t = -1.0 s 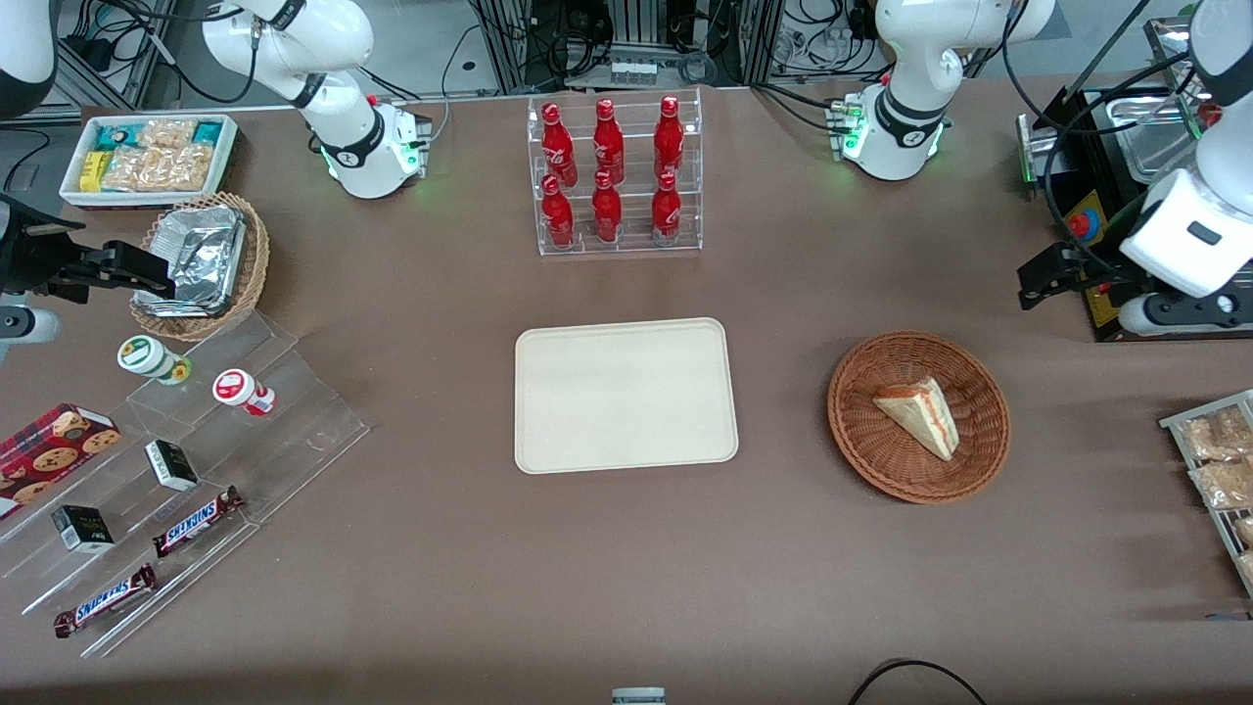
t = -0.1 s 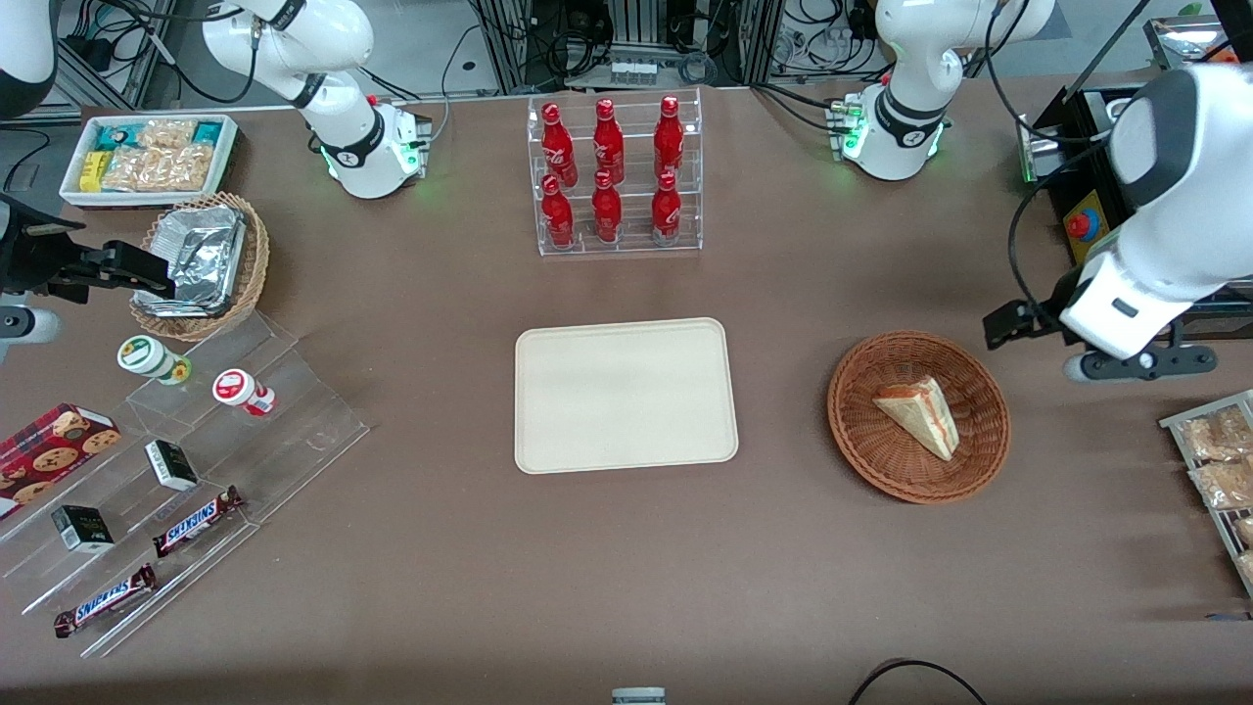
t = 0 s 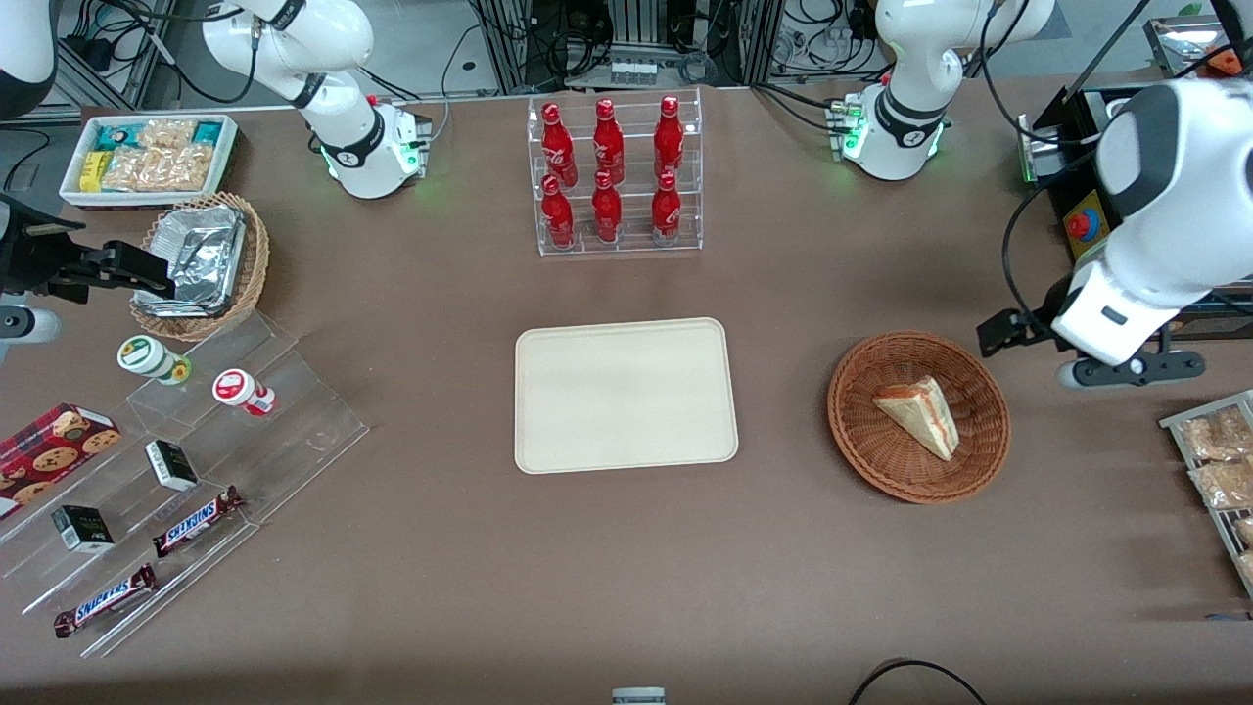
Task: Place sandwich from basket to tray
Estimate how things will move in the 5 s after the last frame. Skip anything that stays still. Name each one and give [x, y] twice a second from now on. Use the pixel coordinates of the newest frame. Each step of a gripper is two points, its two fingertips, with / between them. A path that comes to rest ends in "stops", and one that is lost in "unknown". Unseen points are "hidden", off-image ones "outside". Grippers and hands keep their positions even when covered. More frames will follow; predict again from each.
triangular sandwich: [920, 415] [920, 415] [920, 415] [920, 415] [920, 415] [920, 416] [914, 421] [874, 410] [764, 396] [704, 392] [656, 389]
gripper: [985, 352]/[1054, 345] [959, 394]/[1007, 368] [937, 406]/[974, 372] [916, 417]/[949, 384] [907, 412]/[941, 379] [903, 415]/[931, 388] [915, 414]/[926, 403] [888, 394]/[896, 389] [751, 359]/[760, 357] [643, 351]/[652, 351] [615, 364]/[624, 364]

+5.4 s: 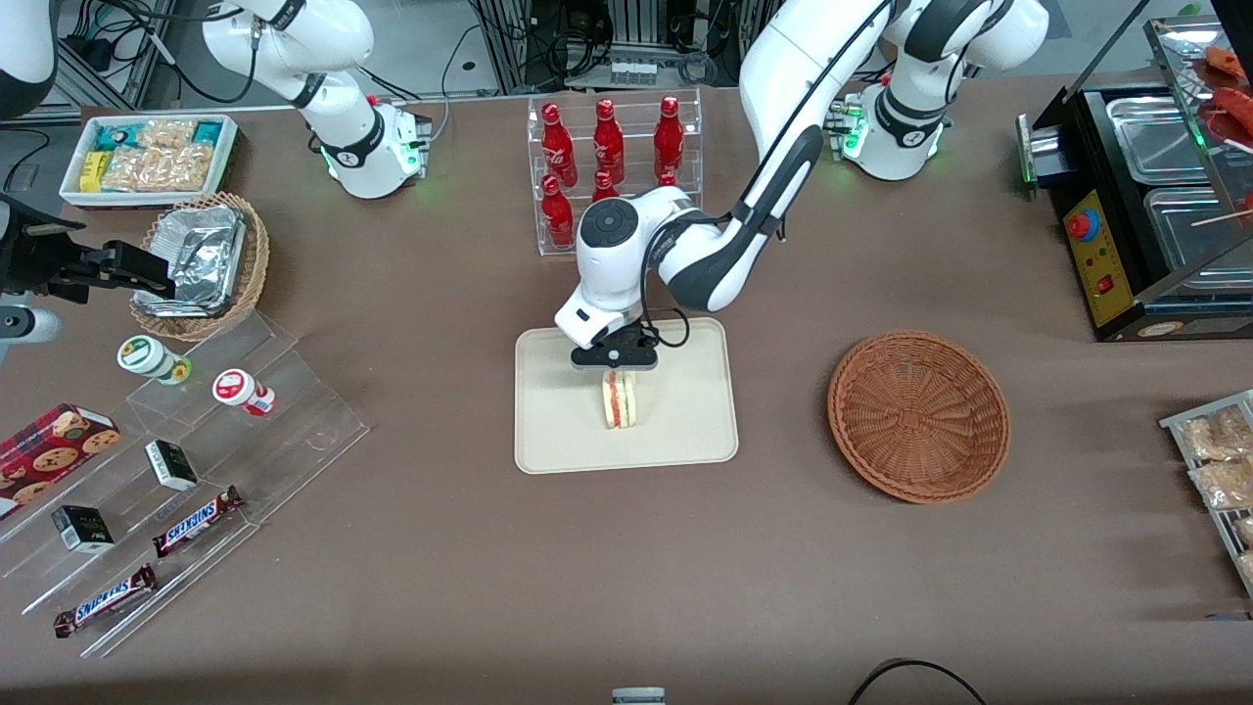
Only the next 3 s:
gripper: [614, 364]/[623, 364] [607, 367]/[627, 367] [590, 365]/[643, 363] [656, 357]/[718, 344] [790, 331]/[862, 321] [940, 287]/[1019, 289] [1008, 263]/[1087, 269]

